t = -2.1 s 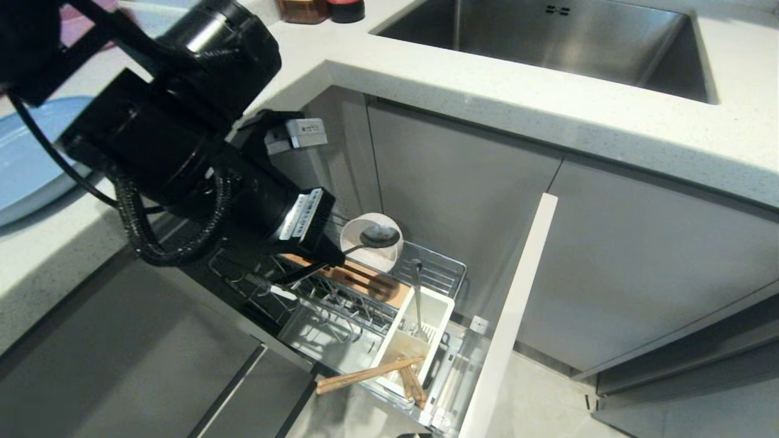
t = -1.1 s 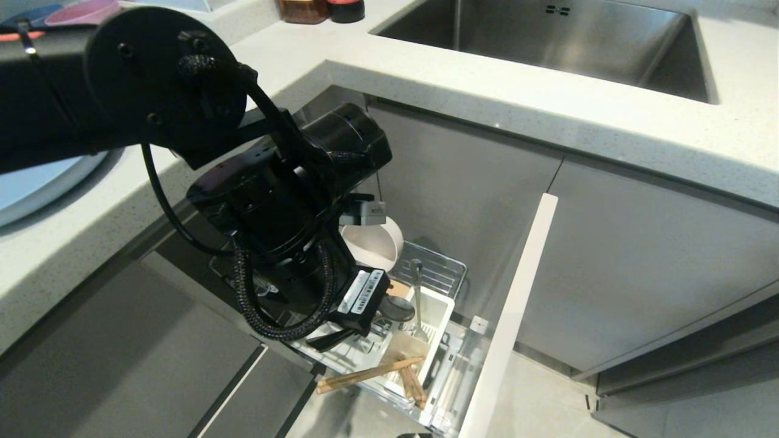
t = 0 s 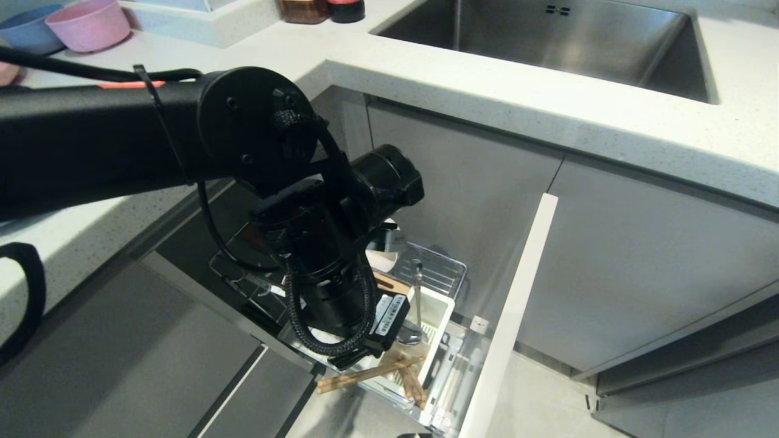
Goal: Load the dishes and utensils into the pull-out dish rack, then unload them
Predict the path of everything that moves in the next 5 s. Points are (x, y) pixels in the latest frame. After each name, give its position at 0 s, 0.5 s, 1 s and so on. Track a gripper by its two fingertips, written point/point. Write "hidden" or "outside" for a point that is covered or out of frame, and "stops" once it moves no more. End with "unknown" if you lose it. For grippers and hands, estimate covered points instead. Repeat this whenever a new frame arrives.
metal spoon: (379, 348) (397, 340) (401, 338) (404, 333) (408, 335) stops
robot's left gripper: (373, 360)/(376, 361) (395, 352)/(398, 353) (401, 352)/(404, 353) (405, 351)/(407, 352) (412, 344)/(415, 345) (412, 349)/(415, 350) (405, 347)/(423, 355) (392, 341)/(438, 359) (372, 310)/(431, 332) (359, 283)/(387, 291) (334, 233)/(336, 233)

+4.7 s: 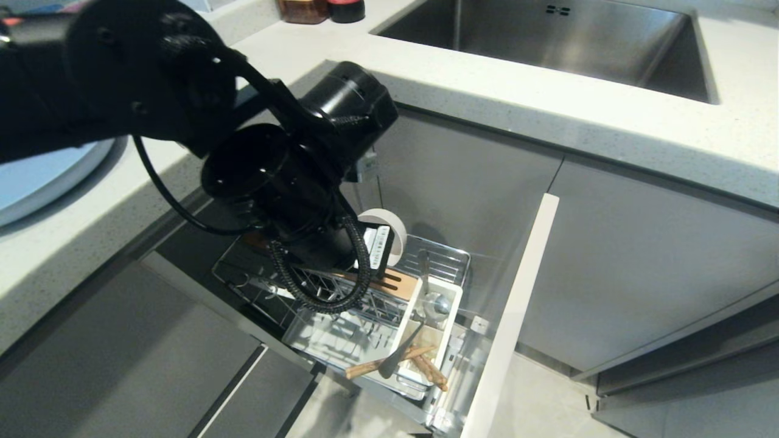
robot's left gripper: (364, 278)/(365, 278) (305, 188)/(306, 188) outside outside (43, 24)/(46, 24) (67, 34)/(69, 34) (49, 76)/(65, 73) (27, 112)/(111, 95) (51, 137)/(150, 114) (54, 144)/(160, 118) (54, 146)/(161, 121)

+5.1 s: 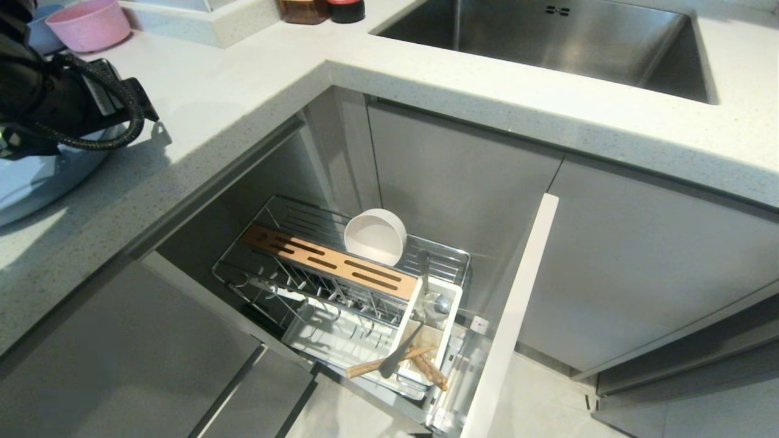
blue plate: (34, 161) (34, 161) (27, 154) (17, 134) (36, 82) (158, 19) (312, 45) (357, 123) (348, 161) (334, 189) (329, 211)
robot's left gripper: (56, 146)/(161, 122) (89, 139)/(134, 128) (104, 134)/(116, 131) (79, 104)/(85, 103) outside outside outside (387, 13)/(389, 10) (397, 124)/(399, 122) (372, 151)/(374, 149) (367, 176)/(369, 174)

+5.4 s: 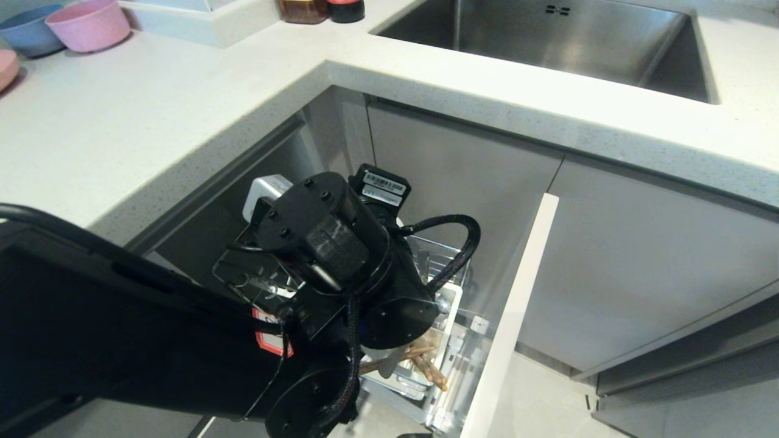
blue plate: (326, 227) (325, 234) (325, 240) (328, 244) (328, 249) (328, 251) (327, 253) (325, 258) (327, 270) (329, 276) (331, 277)
robot's left gripper: (359, 186)/(360, 185) (339, 187)/(340, 185) (340, 199)/(341, 198) (340, 207)/(340, 206) (338, 212)/(339, 210) (337, 215)/(337, 213) (333, 219)/(334, 218) (333, 222)/(334, 220) (325, 241)/(341, 203) (323, 245)/(348, 192) (318, 238)/(349, 175)

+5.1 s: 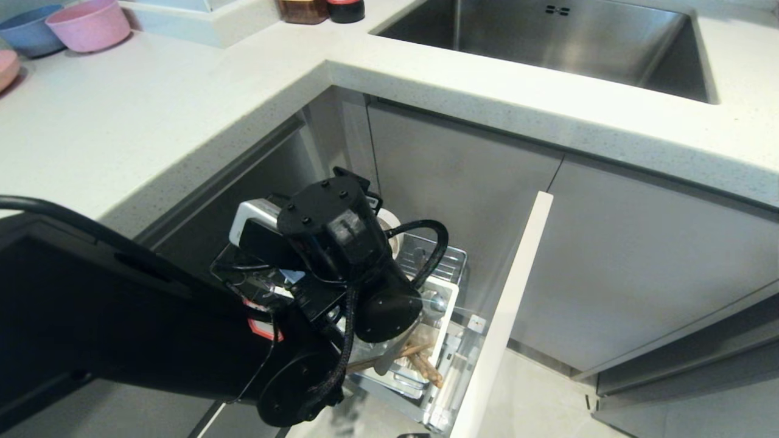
robot's left gripper: (316, 239)/(347, 175) (318, 254)/(349, 193) (314, 267)/(346, 209) (315, 249)/(316, 247) (301, 202)/(302, 201) (329, 128)/(330, 126) (285, 52)/(287, 51) (102, 46)/(104, 45) outside outside outside

